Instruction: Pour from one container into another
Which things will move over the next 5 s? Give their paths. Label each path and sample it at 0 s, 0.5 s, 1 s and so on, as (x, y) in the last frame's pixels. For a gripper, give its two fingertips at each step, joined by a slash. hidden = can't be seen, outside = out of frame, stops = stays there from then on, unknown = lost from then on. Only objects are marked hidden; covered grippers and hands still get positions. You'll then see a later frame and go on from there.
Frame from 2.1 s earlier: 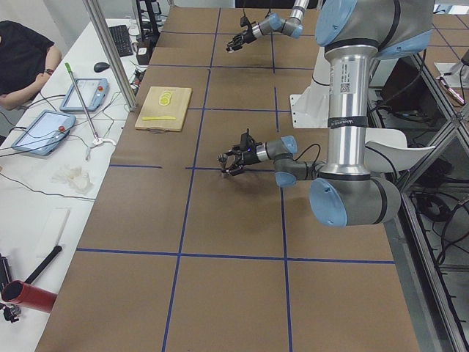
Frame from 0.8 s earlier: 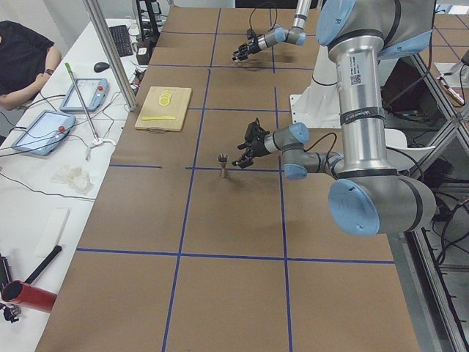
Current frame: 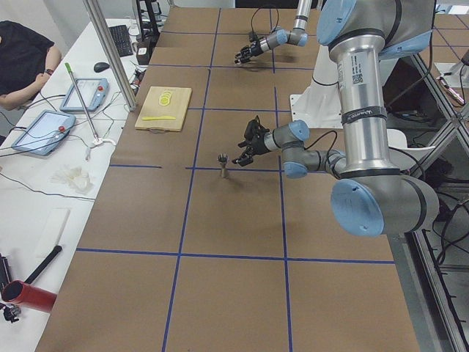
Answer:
robot's left gripper: (233, 162)/(239, 147) (232, 161)/(238, 147) (232, 161)/(238, 146) (234, 160)/(240, 145) (243, 161)/(250, 145) (254, 167)/(260, 151) (263, 169)/(268, 153) (272, 167)/(276, 152) (267, 147)/(270, 135) (238, 126)/(244, 117) (188, 137)/(202, 125)
robot's right gripper: (234, 62)/(234, 58) (235, 63)/(235, 57) (237, 64)/(237, 56) (242, 58)/(240, 50) (251, 55)/(248, 47) (260, 51)/(256, 44) (263, 44)/(261, 36) (260, 37)/(258, 27) (251, 32)/(248, 20) (241, 20)/(236, 9) (233, 10)/(229, 3)

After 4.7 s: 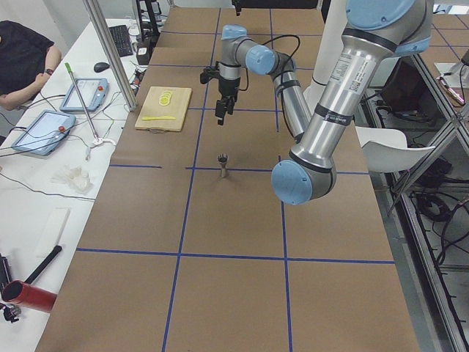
robot's left gripper: (218, 126)/(228, 116) (171, 156)/(187, 142) (161, 217)/(177, 197) (190, 250)/(201, 226) (197, 257)/(204, 231) (197, 256)/(204, 231) (197, 255)/(204, 230) (196, 254)/(203, 229) (194, 252)/(202, 227) (193, 249)/(202, 225) (193, 244)/(203, 219)
robot's right gripper: (237, 15)/(233, 6) (231, 7)/(228, 1) (228, 7)/(226, 2) (228, 9)/(227, 4) (228, 10)/(228, 5) (228, 11)/(228, 6) (224, 10)/(225, 5) stops

